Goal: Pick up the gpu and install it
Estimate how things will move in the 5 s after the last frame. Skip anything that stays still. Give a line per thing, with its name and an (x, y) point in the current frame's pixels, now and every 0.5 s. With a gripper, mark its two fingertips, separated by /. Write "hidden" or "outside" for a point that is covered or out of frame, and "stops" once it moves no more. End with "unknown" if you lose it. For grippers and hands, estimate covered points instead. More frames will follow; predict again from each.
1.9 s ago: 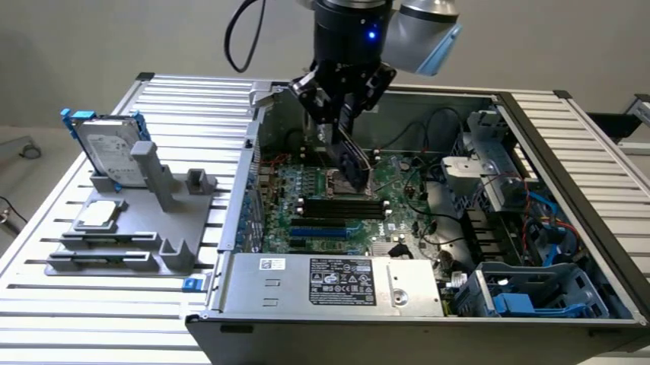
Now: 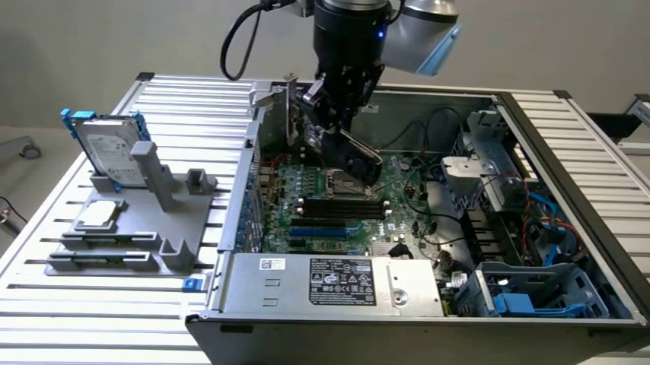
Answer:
gripper: (339, 136)/(331, 141) (338, 136)/(331, 142) (338, 136)/(332, 142) (339, 136)/(334, 142) (341, 136)/(336, 143) (342, 136)/(338, 143) (343, 136)/(340, 143) (344, 136)/(341, 143) (344, 136)/(342, 144) (343, 136)/(343, 144) (342, 145)/(342, 154)

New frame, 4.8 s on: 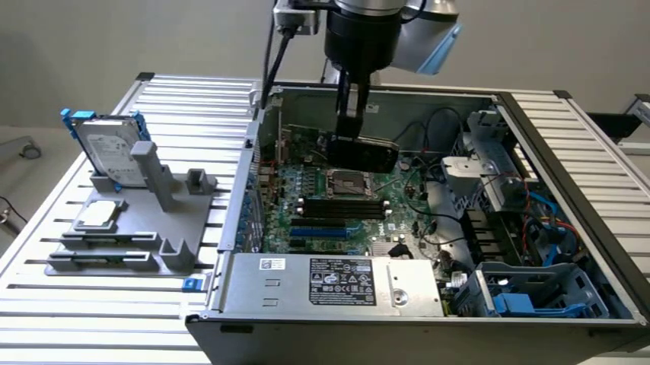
graphics card: (339, 149) (338, 161) (336, 167) (335, 176) (334, 185) (333, 189) (331, 193) (329, 196) (326, 198) (322, 200) (319, 203)
gripper: (343, 140)/(342, 148) (342, 153)/(341, 162) (340, 159)/(340, 168) (340, 167)/(340, 176) (340, 176)/(340, 185) (338, 180)/(339, 190) (335, 184)/(336, 194) (334, 185)/(335, 195) (330, 188)/(331, 197) (329, 191)/(330, 201) (325, 194)/(326, 204)

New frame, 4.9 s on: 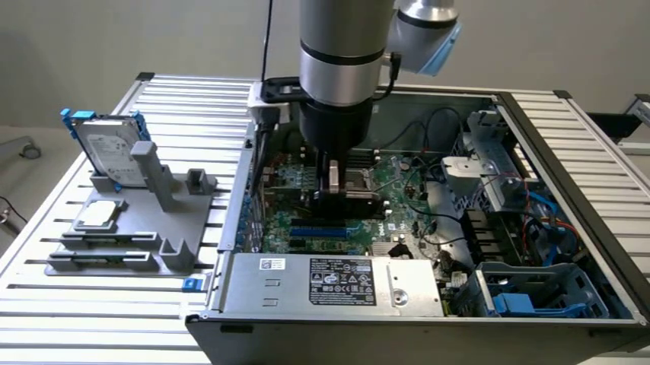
graphics card: (319, 203) (318, 206) (317, 208) (316, 210) (316, 211) (316, 212) stops
gripper: (326, 194)/(326, 203) (325, 196)/(326, 206) (325, 199)/(325, 209) (324, 201)/(325, 211) (324, 204)/(325, 214) (324, 205)/(324, 215) (323, 206)/(324, 215) stops

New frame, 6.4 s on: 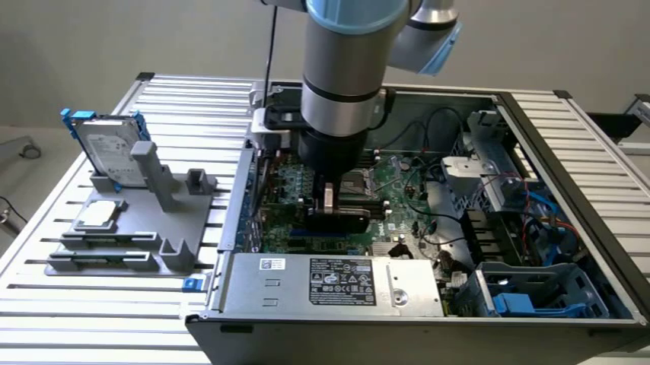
gripper: (320, 210)/(320, 219) (320, 210)/(320, 220) (319, 211)/(319, 221) (318, 212)/(318, 221) (317, 213)/(317, 222) (317, 213)/(317, 222) (317, 212)/(317, 222) (316, 201)/(317, 219) (317, 190)/(317, 211) (317, 182)/(317, 203) (317, 189)/(317, 198)

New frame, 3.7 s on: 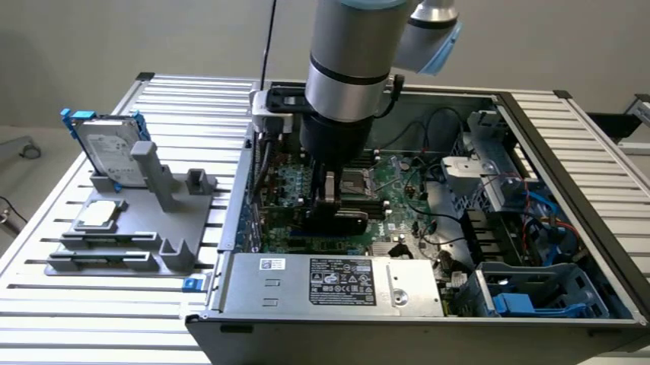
gripper: (316, 196)/(317, 217) (317, 186)/(318, 207) (317, 186)/(317, 200) (317, 191)/(317, 196) (317, 193)/(317, 194) (317, 194)/(317, 194) (317, 194)/(317, 195) (317, 198)/(317, 199) (315, 201)/(315, 201) stops

